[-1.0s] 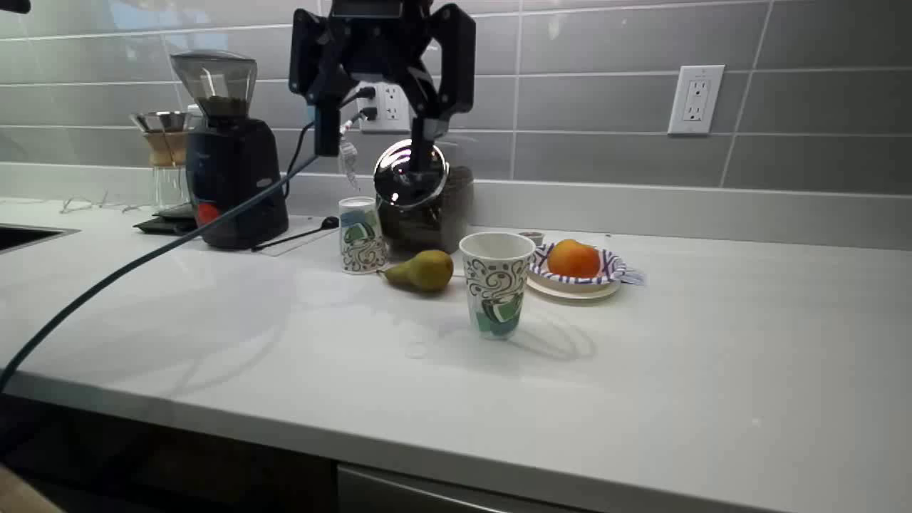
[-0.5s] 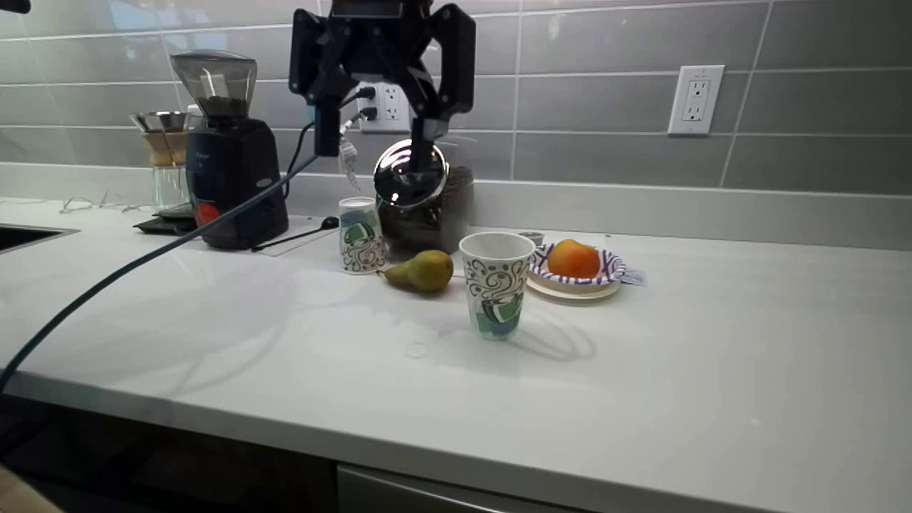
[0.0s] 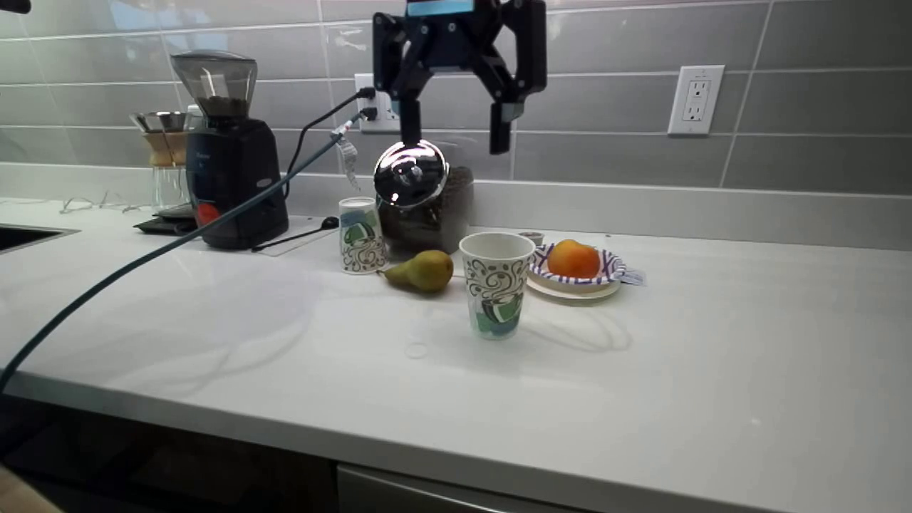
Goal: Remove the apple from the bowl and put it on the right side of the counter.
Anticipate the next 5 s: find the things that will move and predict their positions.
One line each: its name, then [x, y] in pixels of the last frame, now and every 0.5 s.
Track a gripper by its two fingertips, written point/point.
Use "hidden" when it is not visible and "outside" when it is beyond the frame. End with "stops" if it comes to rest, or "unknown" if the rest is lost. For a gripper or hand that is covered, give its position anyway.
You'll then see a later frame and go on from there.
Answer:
gripper: [495, 153]/[415, 146] [571, 147]/[504, 141] [569, 189]/[516, 177] [575, 205]/[523, 191] [580, 233]/[527, 217] [595, 240]/[543, 225] [596, 253]/[545, 237] [597, 262]/[546, 247] [604, 268]/[551, 255] [604, 268]/[557, 257] [609, 272]/[563, 261]

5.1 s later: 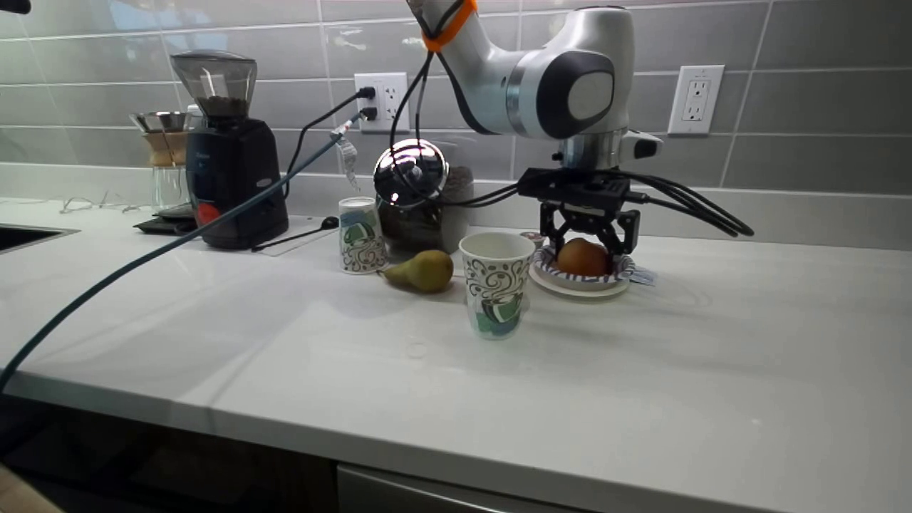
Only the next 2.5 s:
orange-red apple: [583, 259] [595, 230] [637, 248] [681, 270] [711, 287] [701, 289]
gripper: [608, 271]/[563, 261] [619, 245]/[573, 233] [696, 233]/[643, 215] [756, 282]/[698, 253] [740, 314]/[688, 283] [736, 288]/[676, 257]

